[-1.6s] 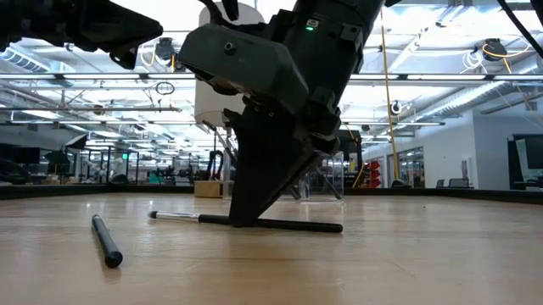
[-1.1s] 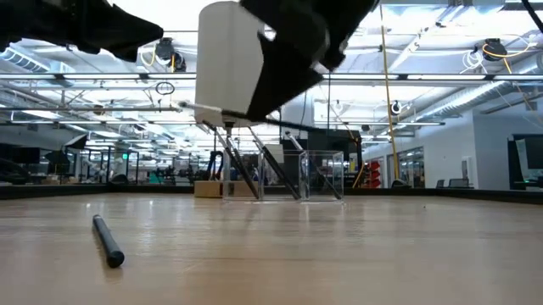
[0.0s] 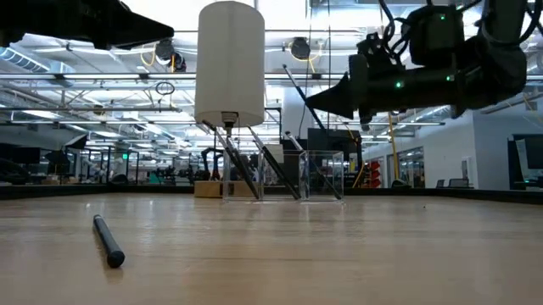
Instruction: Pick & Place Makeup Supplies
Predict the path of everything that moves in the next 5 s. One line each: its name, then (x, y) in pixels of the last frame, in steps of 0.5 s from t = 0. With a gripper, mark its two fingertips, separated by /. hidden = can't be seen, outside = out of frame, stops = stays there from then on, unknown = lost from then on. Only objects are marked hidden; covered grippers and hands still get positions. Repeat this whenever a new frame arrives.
black makeup brush with rounded tip: (305, 101) (303, 111) (301, 122) (305, 112) (305, 122) (309, 138) (311, 144) (312, 150) (314, 165) stops
robot's left gripper: (173, 32)/(172, 32) (173, 35)/(172, 34) (173, 33)/(172, 32) (173, 35)/(172, 34) (173, 36)/(171, 36) (173, 34)/(172, 34) (173, 35)/(172, 34) (173, 35)/(172, 34) (173, 35)/(172, 34) (173, 35)/(172, 34) (169, 49)/(168, 47)
robot's right gripper: (307, 99)/(307, 99) (307, 122)/(307, 122) (304, 124)/(304, 124) (307, 112)/(307, 112) (309, 123)/(309, 123) (312, 140)/(312, 140) (313, 142)/(313, 142) (312, 144)/(313, 144) (312, 146)/(313, 147) (310, 134)/(313, 135) (341, 57)/(341, 58)

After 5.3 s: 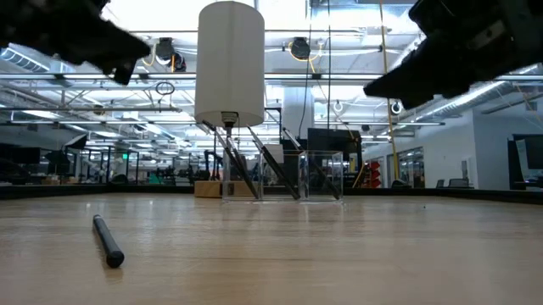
black makeup brush with fine tip: (106, 238) (106, 238) (106, 238) (107, 238) (166, 232) (212, 227) (223, 224) (231, 222) stops
robot's left gripper: (150, 50)/(146, 46) (92, 125)/(80, 124) (95, 174)/(59, 180) (138, 215)/(87, 233) (201, 216)/(175, 227) (216, 216)/(210, 218) (218, 216)/(210, 219) (212, 148)/(187, 141) (155, 3)/outside outside outside
robot's right gripper: (363, 84)/(363, 84) (350, 89)/(350, 89) (370, 32)/(370, 32) (374, 29)/(374, 29) (374, 41)/(374, 41) (375, 42)/(375, 42) (379, 52)/(377, 54) (369, 44)/(360, 62) (283, 70)/(281, 83) (209, 165)/(217, 168) (195, 189)/(205, 189)

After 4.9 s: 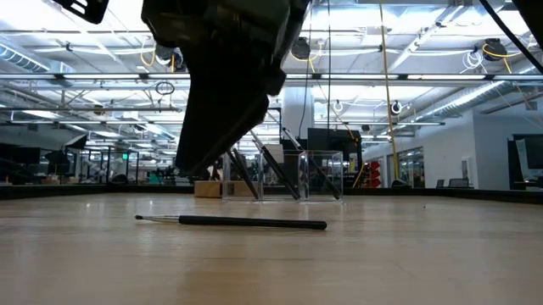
robot's right gripper: (194, 172)/(204, 174) (215, 233)/(223, 225) (258, 290)/(259, 283) (219, 244)/(219, 244) (138, 1)/(138, 1) outside outside outside outside outside outside

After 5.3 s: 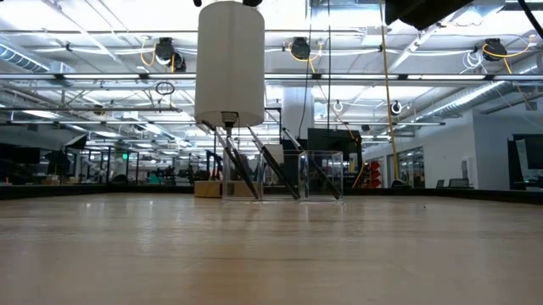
black makeup brush with fine tip: hidden hidden (353, 125) (382, 205) (387, 205) (387, 205) (386, 205) (384, 204) (386, 192) (364, 163) (337, 130)
robot's left gripper: outside outside (237, 23)/(237, 23) (237, 36)/(237, 36) (222, 26)/(220, 22) (218, 25)/(211, 17) (219, 24)/(211, 16) (219, 24)/(212, 16) (211, 16)/(199, 3) (241, 17)/(230, 9) (265, 44)/(248, 53)
robot's right gripper: outside (189, 10)/(200, 24) (304, 65)/(298, 80) (326, 65)/(323, 78) (399, 140)/(397, 141) (402, 182)/(405, 182) (416, 227)/(415, 220) (432, 236)/(431, 236) (412, 203)/(412, 203) (379, 156)/(379, 156) (358, 133)/(358, 133)

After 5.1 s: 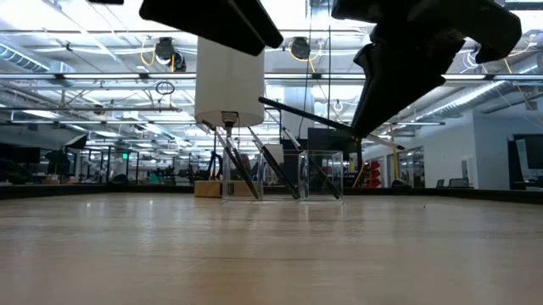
black makeup brush with fine tip: (332, 124) (311, 92) (305, 86) (304, 87) (298, 93) (293, 99) hidden hidden hidden hidden hidden
robot's left gripper: (271, 44)/(251, 55) (283, 64)/(268, 70) (275, 78)/(265, 83) (269, 82)/(264, 85) (263, 87)/(261, 88) (260, 89)/(259, 90) (251, 95)/(250, 96) (281, 18)/(280, 18) outside outside outside
robot's right gripper: (354, 131)/(354, 131) (319, 98)/(319, 98) (310, 91)/(310, 91) (309, 93)/(309, 93) (308, 96)/(308, 96) (308, 97)/(307, 97) (310, 51)/(309, 55) outside outside outside outside

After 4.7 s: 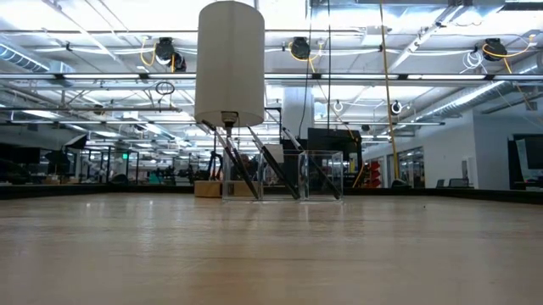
black makeup brush with fine tip: hidden hidden hidden hidden hidden (290, 0) (284, 51) (282, 94) (280, 131) (278, 149) (294, 157)
robot's left gripper: outside outside outside outside outside outside (125, 67)/(124, 67) (130, 66)/(128, 67) (143, 55)/(142, 55) (142, 58)/(142, 58) (143, 61)/(140, 61)
robot's right gripper: outside outside outside outside outside outside (277, 14)/(277, 14) (277, 62)/(277, 62) (274, 113)/(274, 113) (273, 134)/(273, 134) (274, 139)/(278, 140)

